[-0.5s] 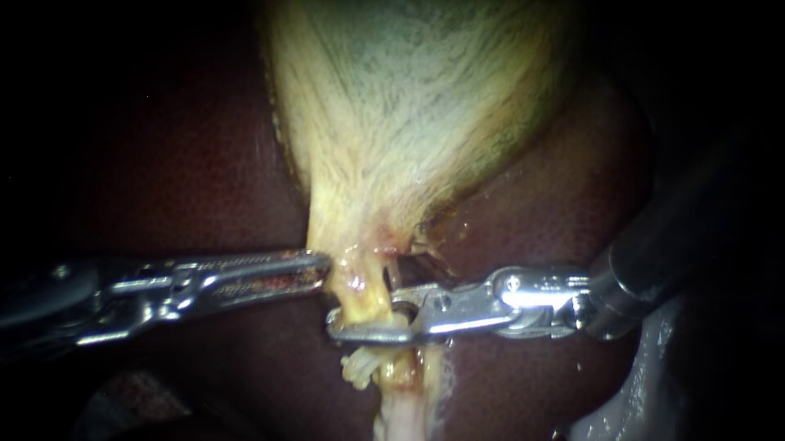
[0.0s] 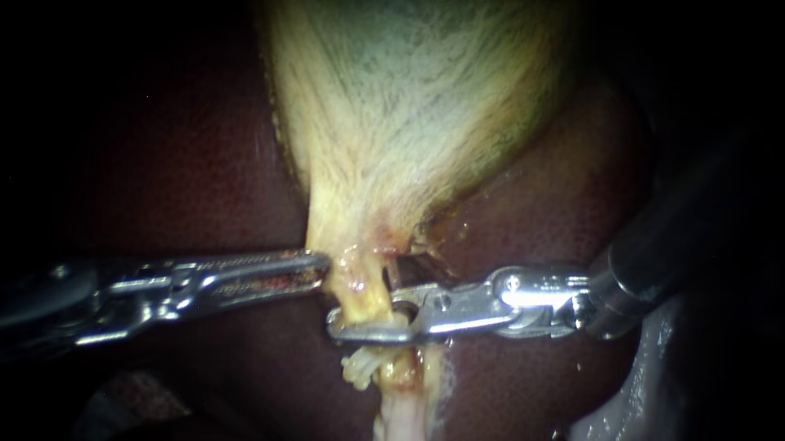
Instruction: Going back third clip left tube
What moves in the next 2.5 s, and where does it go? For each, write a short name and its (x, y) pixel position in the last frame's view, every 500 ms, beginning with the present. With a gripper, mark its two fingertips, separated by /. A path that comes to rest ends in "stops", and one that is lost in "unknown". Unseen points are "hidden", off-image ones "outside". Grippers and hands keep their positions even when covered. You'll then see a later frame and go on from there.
white surgical clip: (372, 326) (367, 323) (362, 319) (359, 317) (370, 312) (388, 311)
left gripper: (330, 261)/(325, 281) (327, 261)/(322, 281) (323, 261)/(318, 282) (321, 261)/(316, 282) (336, 260)/(330, 279) (367, 258)/(361, 278)
right gripper: (331, 317)/(334, 334) (365, 306)/(368, 346) (399, 295)/(402, 358) (440, 260)/(444, 331) (450, 249)/(454, 323) (454, 251)/(457, 326)

